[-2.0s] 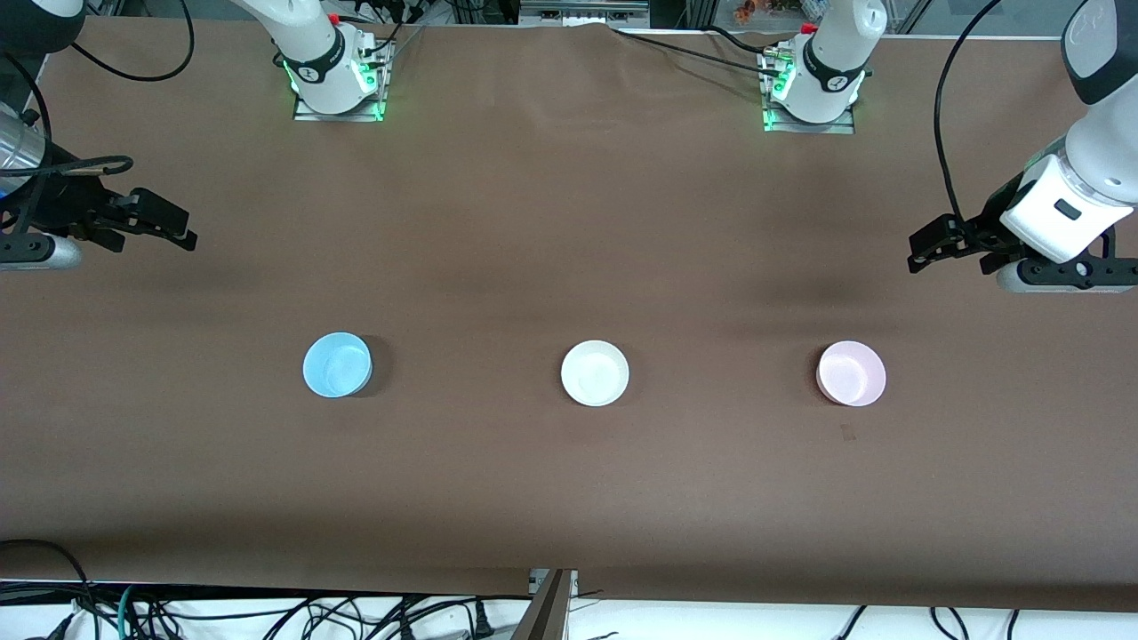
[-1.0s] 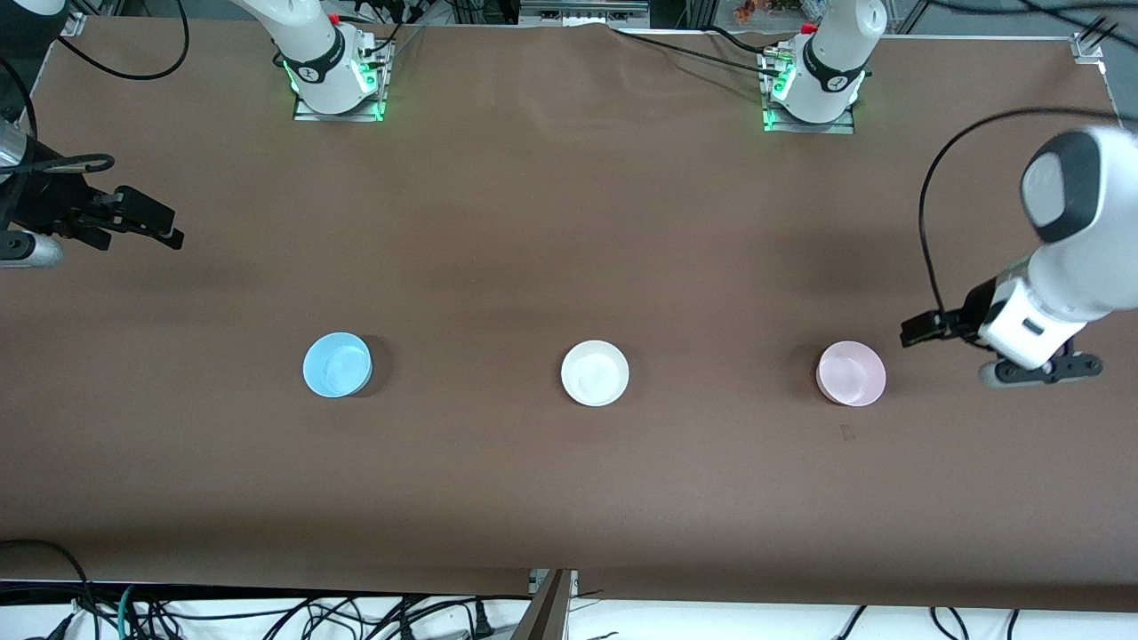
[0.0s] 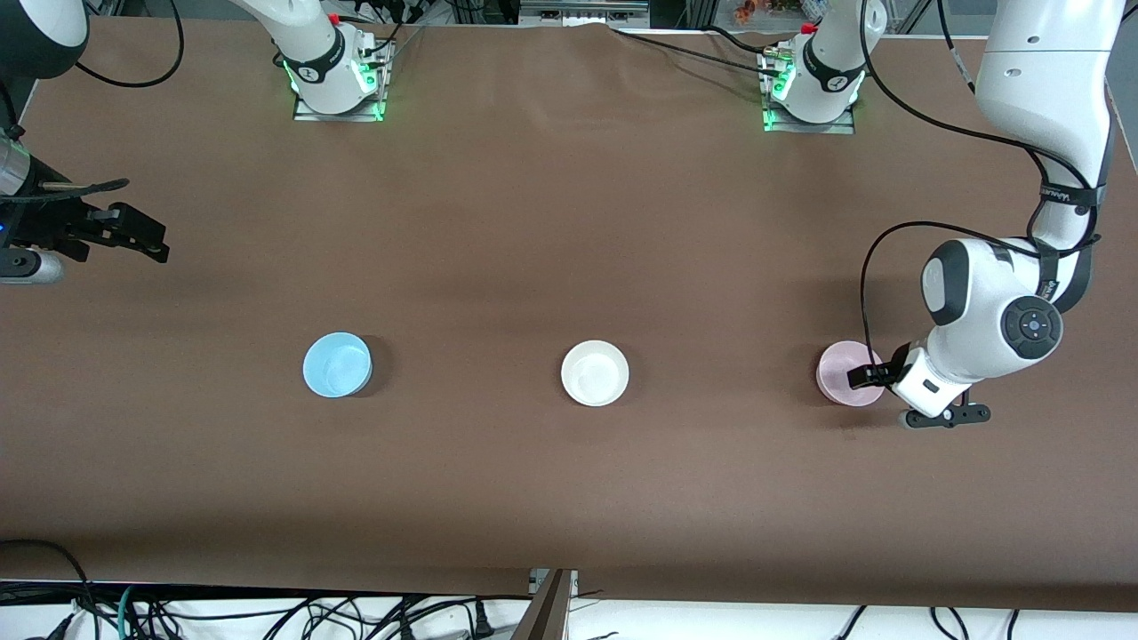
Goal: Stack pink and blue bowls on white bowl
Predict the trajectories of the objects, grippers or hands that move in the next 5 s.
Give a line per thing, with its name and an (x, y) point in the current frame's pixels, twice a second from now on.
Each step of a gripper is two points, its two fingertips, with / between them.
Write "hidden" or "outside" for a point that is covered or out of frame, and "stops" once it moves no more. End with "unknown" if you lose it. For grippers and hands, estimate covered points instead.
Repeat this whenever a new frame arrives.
robot's left gripper: (852, 384)/(896, 380) (862, 376)/(903, 374) (857, 365)/(896, 365) (865, 352)/(899, 351) (864, 347)/(896, 347) (863, 350)/(891, 350) (863, 359)/(890, 358) (861, 368)/(887, 365) (842, 371)/(865, 368) (847, 376)/(867, 374) (850, 379)/(868, 377)

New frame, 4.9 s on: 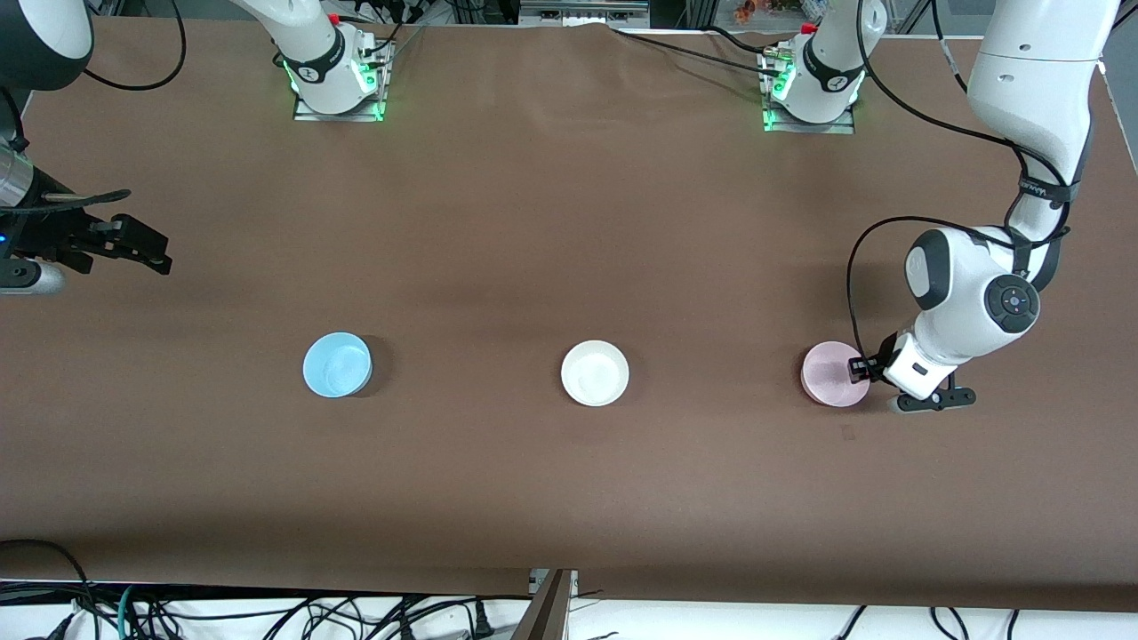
pink bowl: (836, 373) (836, 373) (836, 373) (835, 377) (834, 379) (825, 395) (785, 407) (699, 398) (651, 384) (613, 370) (594, 362)
robot's left gripper: (851, 379)/(868, 377) (853, 378)/(868, 377) (855, 378)/(868, 377) (858, 378)/(865, 377) (861, 379)/(862, 379) (860, 391)/(862, 391) (815, 398)/(816, 398) (726, 384)/(727, 383) (674, 366)/(675, 365) (632, 352)/(633, 351) (616, 342)/(617, 341)

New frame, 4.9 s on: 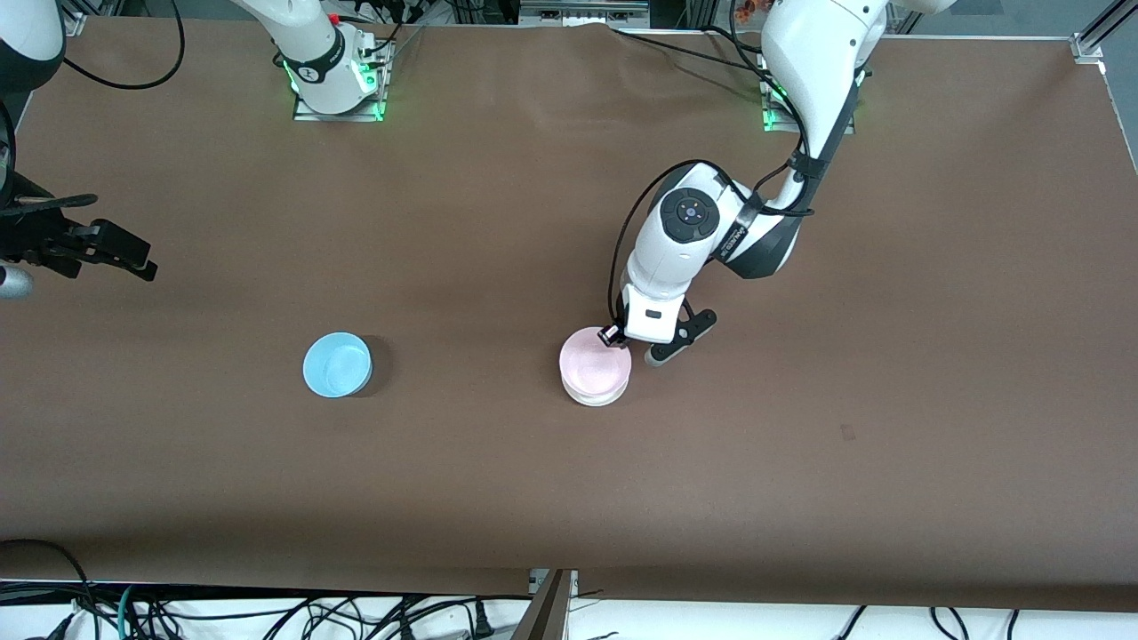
robot's left gripper: (617, 343)/(619, 342) (613, 338)/(614, 338) (614, 338)/(615, 337) (612, 346)/(613, 345) (621, 354)/(622, 353) (617, 356)/(619, 355) (614, 359)/(622, 353) (610, 370)/(628, 357) (656, 392)/(675, 376) (777, 396)/(799, 380) (892, 355)/(919, 345)
robot's right gripper: (80, 271)/(150, 274) (81, 271)/(150, 274) (81, 271)/(150, 274) (81, 271)/(150, 274) (81, 271)/(150, 274) (81, 271)/(150, 274) (81, 272)/(150, 274) (116, 294)/(182, 296) (190, 338)/(247, 340) (262, 362)/(310, 363) (297, 361)/(322, 362)

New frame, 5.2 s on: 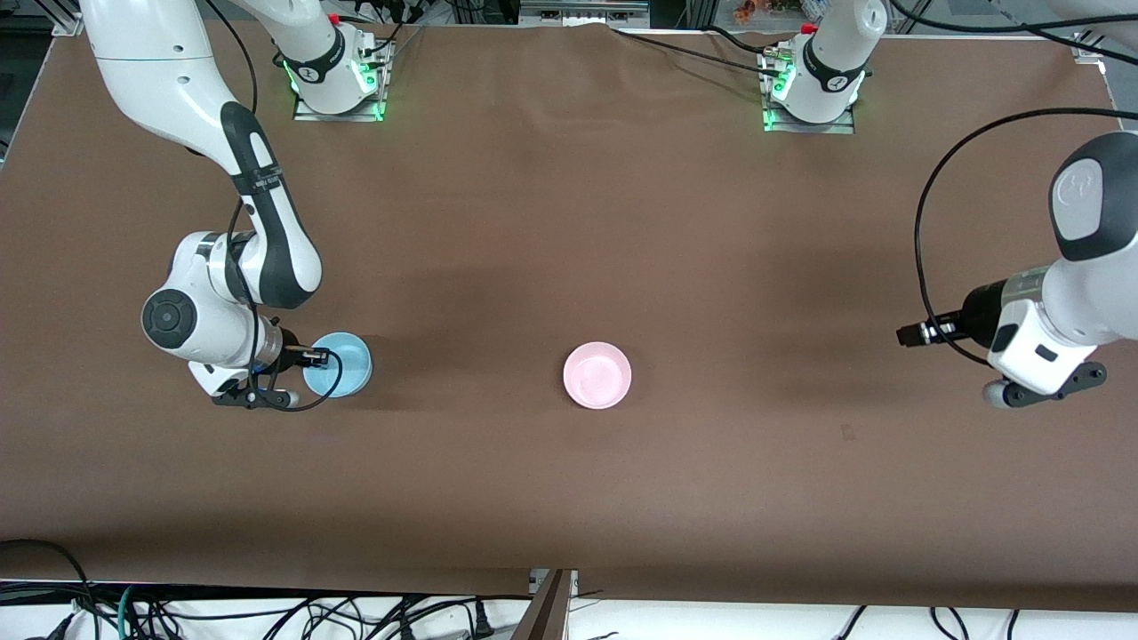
blue bowl: (336, 364) (348, 370) (449, 362) (550, 354) (590, 364) (599, 370) stops
robot's left gripper: (899, 335)/(927, 328) (874, 285)/(903, 281) (879, 248)/(908, 245) (921, 218)/(964, 217) (944, 177)/(1012, 178) (948, 205)/(1017, 203) (947, 232)/(1013, 227) (936, 232)/(1003, 229) stops
robot's right gripper: (305, 362)/(323, 363) (316, 368)/(317, 368) (379, 371)/(380, 371) (521, 343)/(522, 343) (566, 349)/(567, 349) (572, 355)/(572, 355) (572, 358)/(572, 359) (572, 359)/(572, 360) (570, 360)/(572, 361) (553, 357)/(583, 374) (437, 362)/(486, 386)

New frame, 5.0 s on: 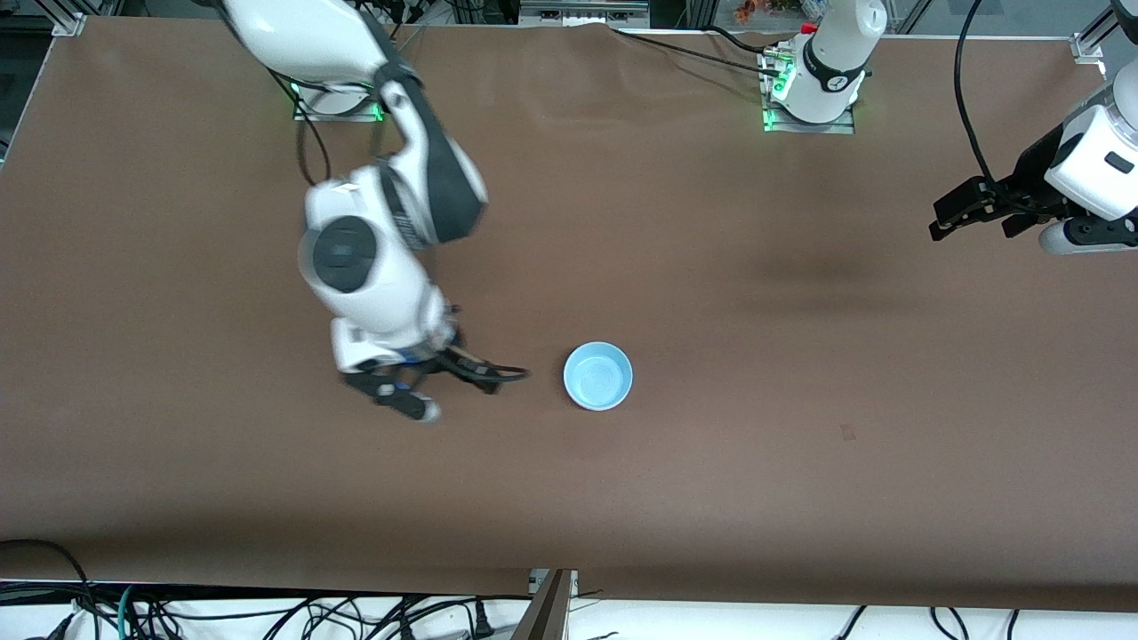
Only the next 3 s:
robot's right gripper: (436, 362)/(485, 386) (269, 288)/(328, 304) (153, 220)/(216, 229) (142, 214)/(205, 219) (119, 211)/(188, 213) (122, 210)/(192, 210) (112, 208)/(182, 208)

